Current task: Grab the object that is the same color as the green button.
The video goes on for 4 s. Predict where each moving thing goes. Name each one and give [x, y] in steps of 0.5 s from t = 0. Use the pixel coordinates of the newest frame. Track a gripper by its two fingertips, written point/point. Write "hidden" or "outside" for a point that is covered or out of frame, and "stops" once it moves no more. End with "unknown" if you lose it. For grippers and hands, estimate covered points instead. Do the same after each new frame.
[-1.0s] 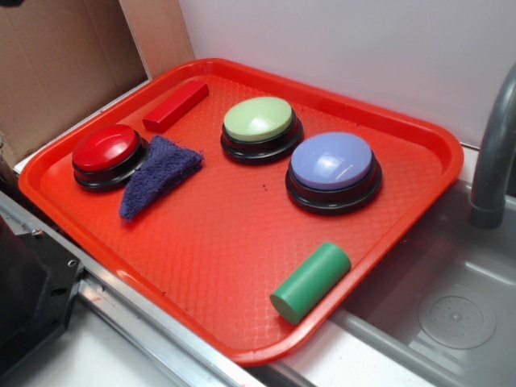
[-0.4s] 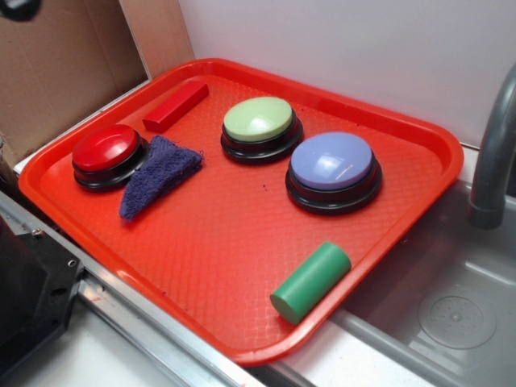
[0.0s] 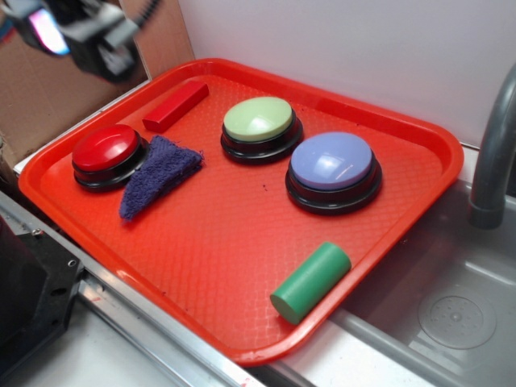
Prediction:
green cylinder: [310, 283] [310, 283] [310, 283] [310, 283] [304, 280] [291, 274] [292, 275] [287, 270] [253, 231]
robot's right gripper: [83, 62]/[132, 80] [209, 166]/[263, 180] [280, 241]/[338, 274] [289, 258]/[348, 297] [286, 250]/[345, 287] [253, 242]/[312, 274] [267, 243]/[327, 274] [285, 248]/[324, 267] [261, 232]/[295, 252]

